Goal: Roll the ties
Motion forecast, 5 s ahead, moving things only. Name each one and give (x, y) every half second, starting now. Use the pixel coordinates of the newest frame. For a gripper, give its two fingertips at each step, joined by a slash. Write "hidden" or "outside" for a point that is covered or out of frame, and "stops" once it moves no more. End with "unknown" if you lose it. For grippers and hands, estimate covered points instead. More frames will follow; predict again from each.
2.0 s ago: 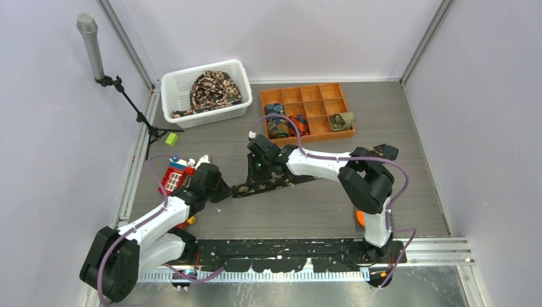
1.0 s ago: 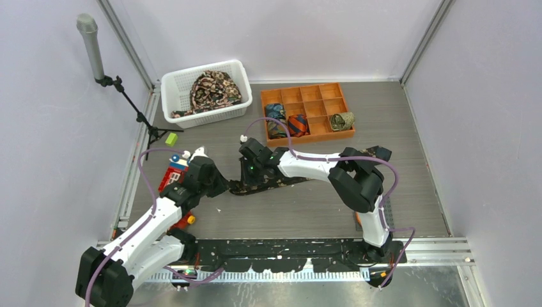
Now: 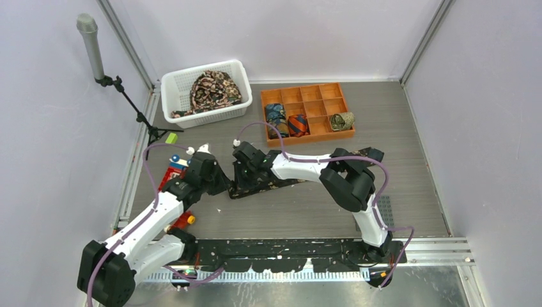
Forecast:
robot's left gripper: (231, 184)/(232, 184) (237, 185)/(237, 185) (241, 185)/(242, 185) (246, 185)/(246, 184) (246, 184)/(250, 182) (247, 183)/(249, 182) (247, 183)/(248, 182) (247, 183)/(248, 183) (231, 177)/(241, 175) (231, 185)/(242, 183) (220, 186)/(237, 182)
robot's right gripper: (235, 191)/(235, 191) (238, 191)/(238, 191) (243, 189)/(243, 189) (248, 180)/(249, 180) (250, 180)/(251, 180) (250, 180)/(255, 179) (249, 181)/(255, 180) (247, 180)/(253, 179) (245, 186)/(250, 185) stops

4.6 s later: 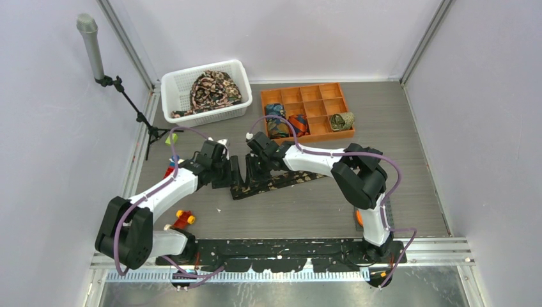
robot's left gripper: (230, 185)/(243, 183) (218, 187)/(236, 183) (214, 189)/(234, 183) (224, 190)/(231, 188) (230, 189)/(238, 187) (225, 186)/(241, 182) (222, 191)/(236, 185) (230, 200)/(240, 190) (233, 198)/(240, 189) (237, 194)/(239, 191) (237, 189)/(238, 189)

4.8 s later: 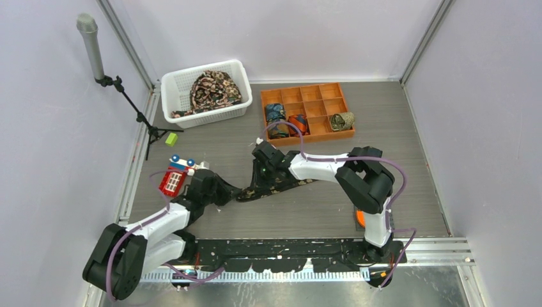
robot's left gripper: (238, 191)/(239, 190) (232, 186)/(233, 186) (230, 188)/(231, 188) (228, 188)/(230, 187) (229, 186)/(230, 186) (231, 187)/(232, 187) (235, 189)/(237, 189) (238, 189)/(239, 188) (236, 188)/(242, 186) (235, 187)/(247, 182) (232, 181)/(245, 176)
robot's right gripper: (251, 189)/(254, 189) (249, 184)/(255, 184) (246, 188)/(248, 188) (242, 192)/(243, 192) (238, 194)/(239, 194) (235, 195)/(236, 195) (238, 197)/(239, 197) (243, 196)/(243, 196) (250, 190)/(251, 189) (248, 189)/(258, 188) (245, 189)/(257, 189)

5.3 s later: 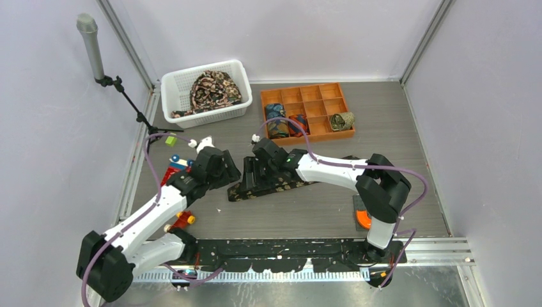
robot's left gripper: (223, 179)/(239, 173) (199, 184)/(219, 176) (197, 189)/(217, 181) (202, 195)/(220, 188) (212, 196)/(230, 190) (219, 196)/(235, 190) (223, 195)/(234, 189) (227, 195)/(234, 189) (231, 193)/(234, 191) (228, 194)/(231, 192) (225, 194)/(228, 192)
robot's right gripper: (242, 189)/(255, 188) (235, 187)/(248, 187) (241, 189)/(245, 189) (243, 190)/(246, 190) (247, 191)/(250, 190) (247, 192)/(250, 191) (247, 192)/(250, 191) (247, 192)/(249, 191) (246, 192)/(250, 191) (243, 189)/(251, 188) (241, 185)/(243, 185)

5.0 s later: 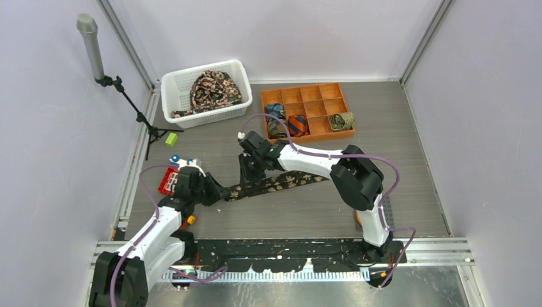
robot's left gripper: (225, 194)/(228, 192) (225, 193)/(228, 190) (225, 189)/(228, 187) (225, 188)/(228, 186) (224, 188)/(227, 186) (227, 188)/(231, 186) (232, 186)/(235, 184) (236, 187)/(239, 185) (237, 186)/(242, 184) (237, 186)/(247, 181) (238, 186)/(247, 180)
robot's right gripper: (241, 186)/(243, 185) (241, 189)/(242, 189) (238, 189)/(240, 189) (233, 191)/(235, 191) (230, 192)/(231, 192) (232, 192)/(233, 192) (237, 190)/(238, 190) (246, 184)/(247, 183) (253, 185)/(255, 185) stops

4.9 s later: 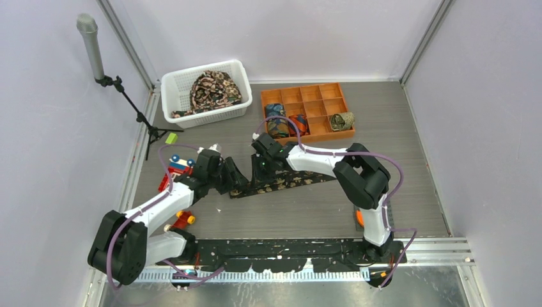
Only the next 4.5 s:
robot's left gripper: (238, 186)/(247, 181) (238, 184)/(246, 180) (240, 182)/(242, 181) (234, 183)/(235, 182) (219, 187)/(228, 183) (218, 193)/(230, 189) (220, 192)/(234, 187) (225, 191)/(236, 186) (228, 192)/(237, 186) (231, 193)/(239, 188)
robot's right gripper: (253, 185)/(256, 184) (248, 181)/(257, 181) (245, 182)/(255, 182) (240, 181)/(249, 181) (242, 184)/(249, 184) (244, 184)/(250, 184) stops

